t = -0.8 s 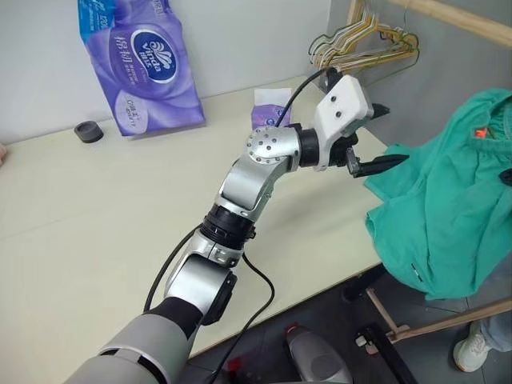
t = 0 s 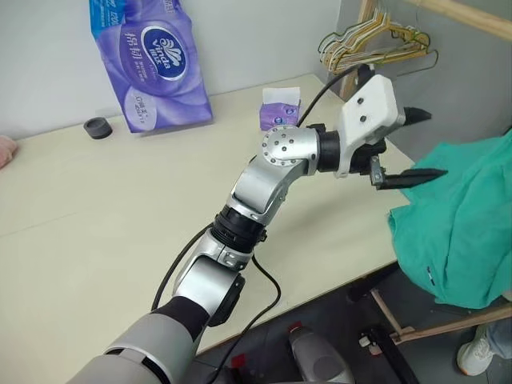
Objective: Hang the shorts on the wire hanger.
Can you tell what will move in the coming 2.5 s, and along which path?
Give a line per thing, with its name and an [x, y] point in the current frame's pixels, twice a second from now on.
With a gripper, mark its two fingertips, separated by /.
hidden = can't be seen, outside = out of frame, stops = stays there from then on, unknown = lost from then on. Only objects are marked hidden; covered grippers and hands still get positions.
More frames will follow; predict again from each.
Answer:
green shorts: [460, 220] [459, 230] [458, 238] [462, 250] [472, 245] [478, 252]
left gripper: [432, 116]/[448, 171] [435, 138]/[446, 195] [432, 150]/[442, 206] [443, 154]/[450, 214] [407, 162]/[414, 213] [338, 147]/[355, 183]

